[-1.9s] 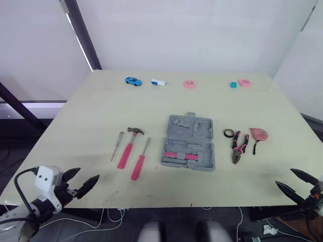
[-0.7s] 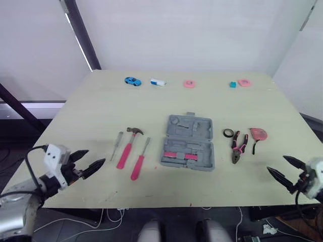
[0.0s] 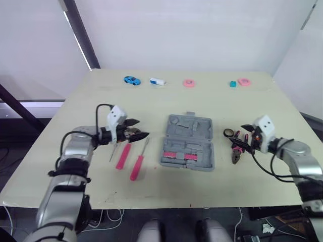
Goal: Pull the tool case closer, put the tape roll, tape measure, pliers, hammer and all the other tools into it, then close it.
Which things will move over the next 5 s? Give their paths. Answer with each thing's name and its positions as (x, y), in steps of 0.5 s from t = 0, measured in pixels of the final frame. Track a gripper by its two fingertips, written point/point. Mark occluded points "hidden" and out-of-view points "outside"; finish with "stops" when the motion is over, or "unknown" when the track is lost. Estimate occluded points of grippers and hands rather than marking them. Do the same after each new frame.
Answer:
grey tool case: (188, 144) (188, 144) (188, 144) (188, 144) (189, 144) (188, 146) (188, 151) (187, 157) (187, 161) (187, 165) (187, 170)
left gripper: (140, 122)/(149, 133) (152, 129)/(152, 133) (160, 132)/(159, 133) (165, 135)/(164, 137) (167, 137)/(166, 138) (167, 139)/(166, 140) (167, 144)/(166, 145) (165, 149)/(164, 151) (164, 154)/(163, 156) (163, 158)/(162, 160) (163, 163)/(162, 164)
right gripper: (241, 126)/(228, 138) (223, 134)/(219, 138) (212, 139)/(211, 141) (209, 140)/(209, 141) (209, 140)/(209, 141) (209, 142)/(209, 143) (208, 147)/(209, 148) (208, 153)/(209, 154) (209, 157)/(209, 158) (209, 160)/(209, 161) (209, 163)/(210, 164)

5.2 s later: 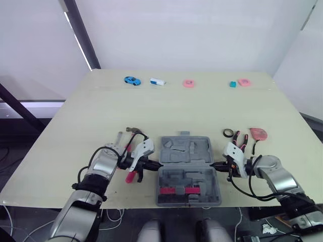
grey tool case: (188, 172) (186, 175) (185, 181) (186, 184) stops
left gripper: (164, 165)/(163, 166) (162, 167)/(161, 168) (161, 172)/(160, 173) (161, 175)/(160, 177) (162, 176)/(161, 178) (162, 177)/(161, 178) (162, 177)/(161, 178) (162, 177)/(161, 178) (160, 175)/(159, 176) (147, 165)/(147, 166) (115, 157)/(116, 159)
right gripper: (209, 165)/(210, 166) (209, 168)/(209, 169) (209, 174)/(209, 175) (210, 177)/(210, 178) (210, 178)/(211, 179) (211, 178)/(211, 179) (211, 178)/(211, 179) (211, 178)/(211, 179) (215, 176)/(215, 178) (243, 170)/(242, 171) (278, 166)/(276, 168)

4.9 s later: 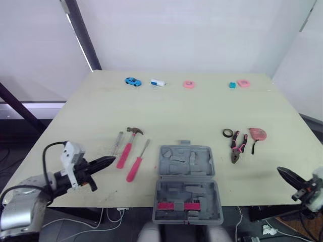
left gripper: (116, 157)/(116, 158) (113, 156)/(117, 162) (111, 154)/(118, 166) (109, 153)/(119, 170) (135, 147)/(142, 168) (142, 145)/(149, 167) (147, 145)/(156, 166) (144, 142)/(156, 162) (140, 143)/(153, 161) (137, 142)/(151, 160) (138, 139)/(152, 158)
right gripper: (278, 167)/(277, 168) (278, 160)/(273, 167) (277, 153)/(269, 165) (277, 147)/(265, 163) (261, 134)/(256, 153) (246, 128)/(242, 144) (232, 131)/(228, 145) (225, 130)/(221, 144) (222, 129)/(215, 139) (221, 130)/(211, 134) (222, 131)/(214, 135)

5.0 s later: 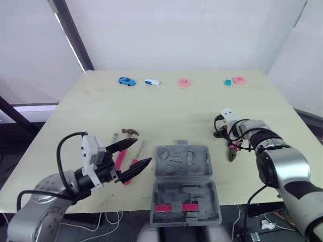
black tape roll: (225, 132) (225, 132) (223, 134) (209, 137) (172, 147) (162, 154) stops
left gripper: (138, 139)/(152, 158) (139, 139)/(152, 158) (140, 144)/(152, 163) (134, 151)/(145, 172) (117, 154)/(130, 174) (114, 154)/(128, 172) (114, 153)/(129, 171) (115, 153)/(129, 171) (116, 153)/(130, 171) (115, 153)/(129, 171) (114, 152)/(127, 170)
right gripper: (222, 131)/(214, 135) (223, 131)/(221, 134) (221, 133)/(218, 136) (207, 135)/(204, 139) (169, 145)/(167, 149) (160, 153)/(157, 156) (161, 154)/(159, 158) (161, 154)/(159, 158) (161, 152)/(159, 158) (159, 145)/(159, 156) (158, 143)/(157, 153)

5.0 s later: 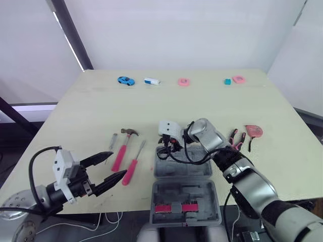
pink tape measure: (255, 132) (255, 132) (255, 132) (255, 132) (255, 132) (255, 132) (255, 132) (255, 132) (255, 132) (255, 132) (256, 147)
left gripper: (114, 152)/(127, 170) (114, 150)/(128, 168) (114, 150)/(128, 167) (95, 156)/(112, 167) (82, 164)/(99, 171) (98, 164)/(112, 176) (140, 143)/(147, 165) (153, 138)/(156, 162) (153, 136)/(158, 160) (155, 135)/(159, 160) (157, 137)/(161, 163)
right gripper: (158, 143)/(157, 153) (163, 148)/(157, 153) (166, 134)/(163, 143) (242, 148)/(235, 154) (297, 171)/(279, 176) (296, 164)/(275, 166) (273, 134)/(254, 134) (263, 132)/(250, 134) (259, 135)/(252, 138) (255, 140)/(252, 142) (253, 155)/(251, 157)

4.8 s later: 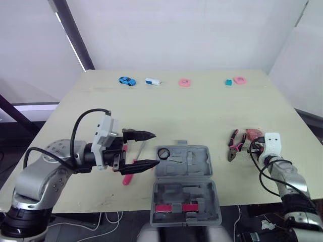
pink tape measure: (255, 136) (259, 164) (251, 172) (244, 179) (244, 181) (243, 183) (243, 183) (243, 183) (244, 183) (248, 179) (235, 156)
left gripper: (156, 136)/(160, 162) (159, 139)/(162, 165) (160, 141)/(162, 168) (161, 145)/(162, 173) (162, 149)/(161, 179) (162, 152)/(160, 183) (162, 153)/(159, 185) (163, 154)/(158, 186) (163, 154)/(158, 186) (163, 153)/(158, 186) (157, 148)/(158, 177)
right gripper: (253, 144)/(251, 146) (253, 171)/(250, 173) (245, 181)/(243, 183) (239, 189)/(237, 192) (245, 190)/(240, 202) (250, 190)/(241, 208) (246, 182)/(240, 202) (243, 174)/(239, 196) (239, 173)/(237, 192) (242, 168)/(242, 189) (230, 145)/(230, 165)

